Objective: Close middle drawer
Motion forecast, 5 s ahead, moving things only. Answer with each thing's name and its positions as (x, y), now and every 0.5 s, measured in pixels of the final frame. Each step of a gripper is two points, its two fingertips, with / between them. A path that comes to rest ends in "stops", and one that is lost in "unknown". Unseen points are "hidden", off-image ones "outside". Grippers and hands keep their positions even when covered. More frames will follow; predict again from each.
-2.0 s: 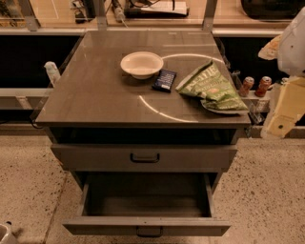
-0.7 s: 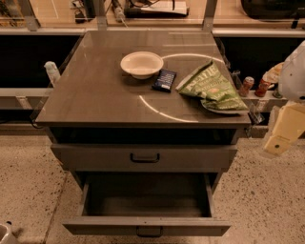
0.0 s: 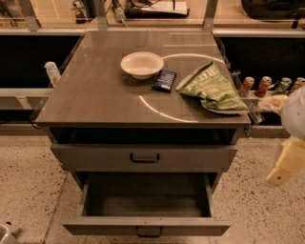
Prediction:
robot gripper: (257, 106)/(268, 183) (248, 150)/(250, 223) (240, 165)/(242, 228) (237, 174)/(239, 219) (233, 190)/(237, 201) (230, 193)/(231, 202) (220, 196)/(221, 205) (214, 203)/(215, 212) (214, 208)/(215, 216) (211, 218)/(211, 225) (210, 224)/(210, 230)

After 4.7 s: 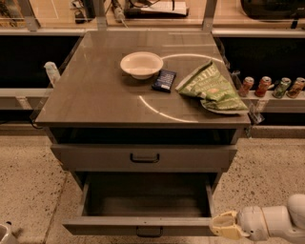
grey drawer with black handle: (147, 205) (147, 205) (147, 205) (147, 205) (147, 204) (147, 203) (147, 200) (147, 196) (147, 194) (148, 191) (148, 190)
robot gripper: (211, 222)/(210, 228) (210, 225)/(209, 230) (209, 228)/(209, 233) (208, 230)/(208, 235) (208, 231)/(209, 236) (209, 232)/(210, 237) (209, 225)/(210, 230) (208, 216)/(209, 221) (207, 210)/(208, 216) (205, 205)/(206, 210) (206, 201)/(207, 206)

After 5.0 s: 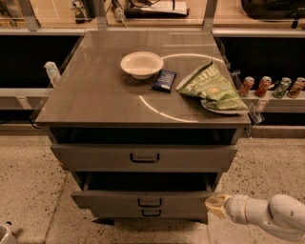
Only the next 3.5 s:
robot gripper: (206, 201)/(207, 206) (206, 193)/(206, 198) (206, 191)/(207, 196) (206, 191)/(207, 195) (217, 200)/(218, 205) (219, 201)/(219, 206) (222, 198)/(217, 210) (225, 195)/(214, 214)

